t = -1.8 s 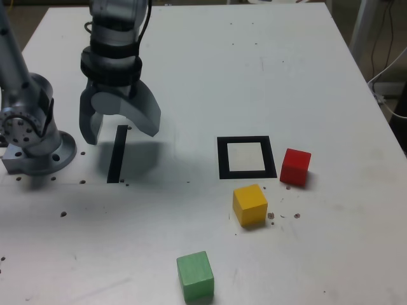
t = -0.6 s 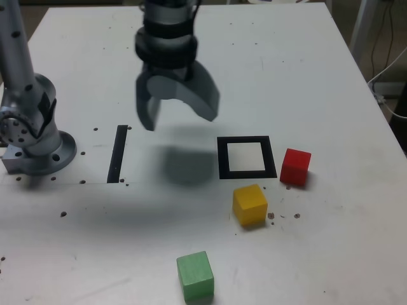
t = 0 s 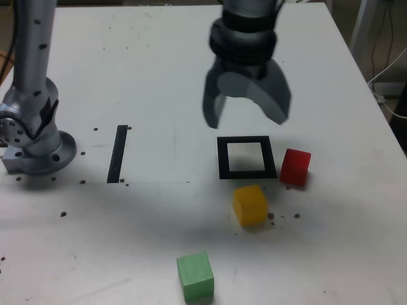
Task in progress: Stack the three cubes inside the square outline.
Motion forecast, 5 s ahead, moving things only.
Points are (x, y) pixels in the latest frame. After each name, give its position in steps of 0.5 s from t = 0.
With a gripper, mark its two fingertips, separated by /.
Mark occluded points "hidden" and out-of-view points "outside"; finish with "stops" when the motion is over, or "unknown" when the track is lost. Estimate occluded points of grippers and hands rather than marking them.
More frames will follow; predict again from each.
red cube: (296, 167) (296, 167) (296, 167) (296, 167) (290, 166) (272, 157) (250, 145) (244, 147) stops
gripper: (276, 134)/(218, 119) (308, 157)/(251, 137) (321, 175)/(271, 156) (294, 172)/(281, 167) (293, 173)/(280, 167) (276, 162)/(263, 158) (253, 152)/(239, 150) (262, 153)/(232, 151) (278, 150)/(225, 147) (282, 129)/(224, 128) (278, 167)/(217, 162)

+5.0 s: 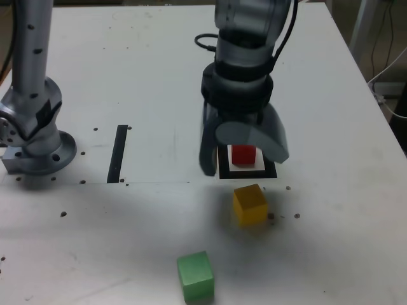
yellow cube: (250, 205) (250, 205) (247, 205) (243, 204) (233, 191) (223, 148) (232, 116) (243, 127) (243, 131) hidden hidden
gripper: (276, 169)/(215, 163) (271, 200)/(212, 189) (248, 217)/(218, 210) (235, 213)/(222, 210) (235, 212)/(222, 209) (219, 151)/(205, 148) (235, 126)/(222, 124) (246, 138)/(233, 136) (248, 141)/(231, 138) (280, 150)/(225, 137) (288, 124)/(225, 119)

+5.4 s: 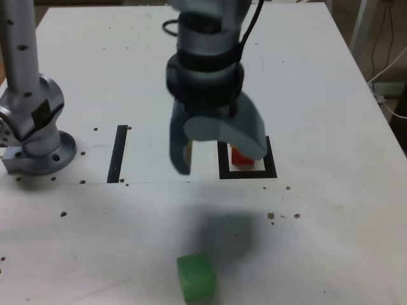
green cube: (196, 277) (196, 277) (196, 277) (195, 278) (191, 280) (186, 261) (188, 213) (195, 163) (221, 120) (238, 103) (243, 107)
gripper: (259, 163)/(192, 159) (235, 220)/(163, 211) (225, 276)/(150, 259) (206, 304)/(167, 291) (183, 292)/(167, 287) (180, 292)/(165, 286) (172, 249)/(156, 245) (195, 183)/(181, 179) (221, 130)/(207, 127) (239, 119)/(225, 116) (242, 123)/(230, 120)

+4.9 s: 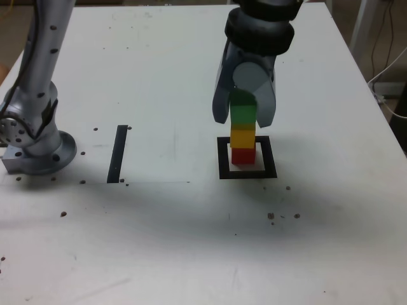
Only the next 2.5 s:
gripper: (242, 122)/(229, 119) (263, 131)/(228, 122) (279, 135)/(222, 119) (277, 112)/(217, 100) (217, 98)/(156, 87) (173, 124)/(113, 113)

